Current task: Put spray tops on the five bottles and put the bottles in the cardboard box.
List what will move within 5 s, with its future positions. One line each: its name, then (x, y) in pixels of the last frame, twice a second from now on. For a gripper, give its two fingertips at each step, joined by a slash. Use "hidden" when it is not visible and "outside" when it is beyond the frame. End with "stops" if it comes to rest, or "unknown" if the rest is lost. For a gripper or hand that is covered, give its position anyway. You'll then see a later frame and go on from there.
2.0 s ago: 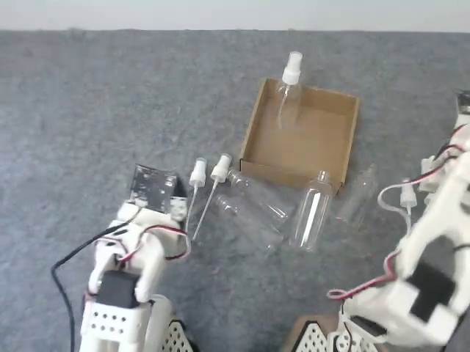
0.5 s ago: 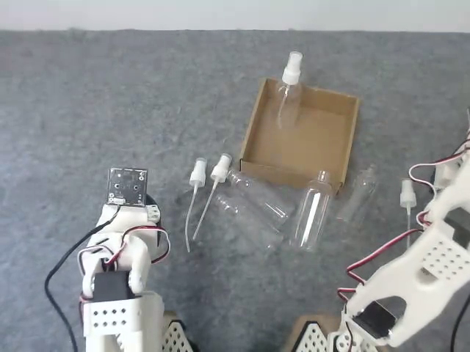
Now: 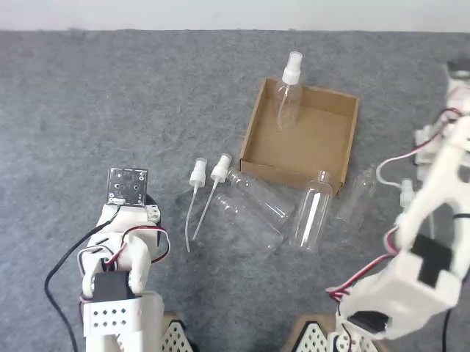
white spray top with tube: (194, 197) (194, 197) (194, 197) (194, 197) (194, 197) (182, 196) (178, 194) stops
white spray top with tube: (428, 192) (343, 182) (257, 172) (216, 176) (203, 197) (200, 199) (192, 199) stops
right gripper: (420, 163)/(434, 163) (332, 156)/(346, 153) (245, 149)/(258, 144) (205, 153)/(218, 149) (195, 169)/(209, 168) (192, 169)/(214, 170) (197, 162)/(219, 159) (257, 151)/(280, 147) (315, 155)/(338, 153) (347, 170)/(370, 169) (379, 185)/(403, 184)

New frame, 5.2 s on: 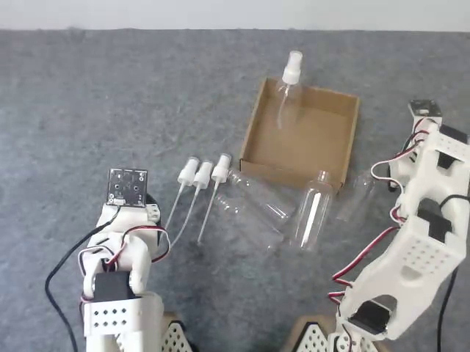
white spray top with tube: hidden hidden (411, 194) (399, 178) (384, 158) (295, 154) (261, 174) (226, 193) (206, 207) (206, 212) (206, 213)
right gripper: (392, 191)/(416, 191) (398, 181)/(418, 181) (403, 171)/(420, 172) (392, 152)/(408, 153) (377, 131)/(393, 133) (283, 129)/(297, 127) (249, 147)/(265, 145) (216, 164)/(232, 164) (203, 167)/(221, 166) (220, 147)/(240, 143) (284, 155)/(306, 150)

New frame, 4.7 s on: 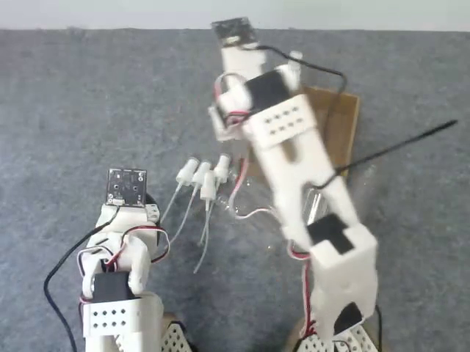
right gripper: (226, 139)/(248, 134) (323, 165)/(345, 161) (311, 186)/(337, 186) (298, 207)/(330, 210) (298, 209)/(328, 211) (347, 220)/(379, 219) (401, 226)/(433, 229) (406, 229)/(438, 228) (411, 223)/(441, 219) (402, 222)/(432, 216) (398, 226)/(428, 219)

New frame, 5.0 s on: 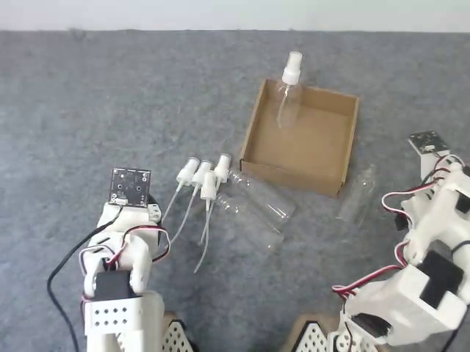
white spray top with tube: (176, 192) (176, 192) (176, 192) (174, 191) (163, 185) (143, 184) (121, 162) (108, 136) (113, 121) (128, 112) (148, 135)
clear plastic bottle: hidden hidden hidden hidden hidden hidden (244, 173) (212, 188) (195, 203) (198, 205) (199, 206)
left gripper: (144, 193)/(148, 193) (137, 169)/(144, 169) (173, 157)/(189, 164) (179, 164)/(195, 171) (172, 156)/(183, 160) (147, 128)/(161, 129) (103, 108)/(129, 103) (72, 90)/(104, 81) (71, 76)/(102, 65) (88, 69)/(116, 56) (118, 91)/(144, 85)
right gripper: (398, 226)/(428, 219) (412, 236)/(441, 229) (412, 236)/(441, 229) (411, 238)/(441, 233) (402, 233)/(433, 227) (365, 201)/(397, 194) (273, 189)/(302, 169) (197, 201)/(223, 172) (171, 211)/(198, 181) stops

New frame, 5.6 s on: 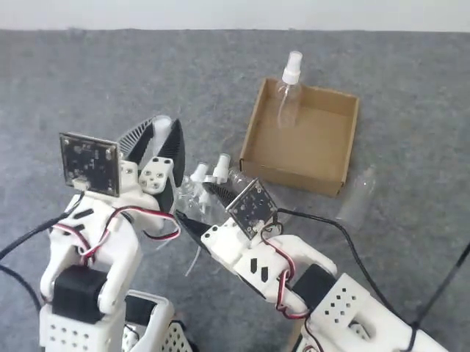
white spray top with tube: (171, 161) (185, 187) (186, 187) (188, 188) (187, 187) (187, 188) (203, 170) (223, 143) (218, 126) (215, 124) (226, 142)
clear plastic bottle: (200, 206) (201, 206) (201, 206) (202, 206) (202, 206) (202, 206) (215, 197) (229, 172) (224, 154) (218, 152) (224, 165)
left gripper: (154, 118)/(178, 119) (149, 107)/(181, 110) (159, 117)/(182, 120) (176, 125)/(192, 128) (177, 124)/(197, 127) (156, 111)/(187, 121) (162, 159)/(190, 168) (173, 167)/(198, 175) (182, 173)/(222, 190) (187, 171)/(229, 196) (189, 170)/(230, 197)
right gripper: (175, 210)/(202, 183) (175, 208)/(203, 182) (176, 210)/(203, 182) (177, 210)/(204, 181) (177, 209)/(204, 182) (175, 208)/(203, 182) (191, 195)/(219, 169) (206, 164)/(242, 143) (202, 147)/(237, 128) (198, 147)/(233, 126) (204, 158)/(242, 138)

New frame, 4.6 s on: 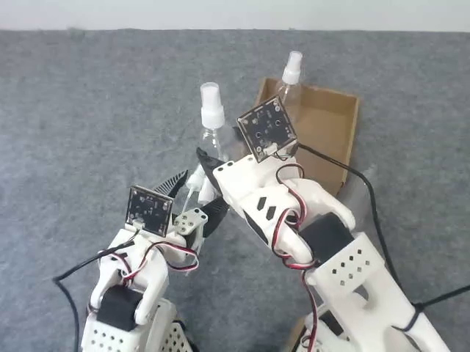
white spray top with tube: (214, 125) (229, 147) (283, 123) (337, 100) (343, 79) (333, 77) (335, 81) (334, 81) (335, 81) (338, 84) (338, 88)
clear plastic bottle: (217, 153) (226, 169) (277, 146) (328, 124) (334, 105) (325, 105) (327, 109) (326, 109) (327, 106) (331, 107) (331, 111)
left gripper: (188, 170)/(230, 197) (189, 170)/(231, 197) (180, 167)/(205, 183) (171, 165)/(180, 169) (170, 165)/(175, 166) (169, 164)/(174, 165) (170, 165)/(175, 166) (164, 164)/(168, 165) stops
right gripper: (197, 147)/(232, 127) (206, 161)/(245, 141) (260, 135)/(297, 124) (313, 110)/(349, 108) (321, 93)/(354, 94) (314, 93)/(345, 94) (315, 97)/(347, 98) (314, 97)/(346, 98) (315, 97)/(346, 98) (319, 100)/(348, 101) (318, 103)/(348, 104)

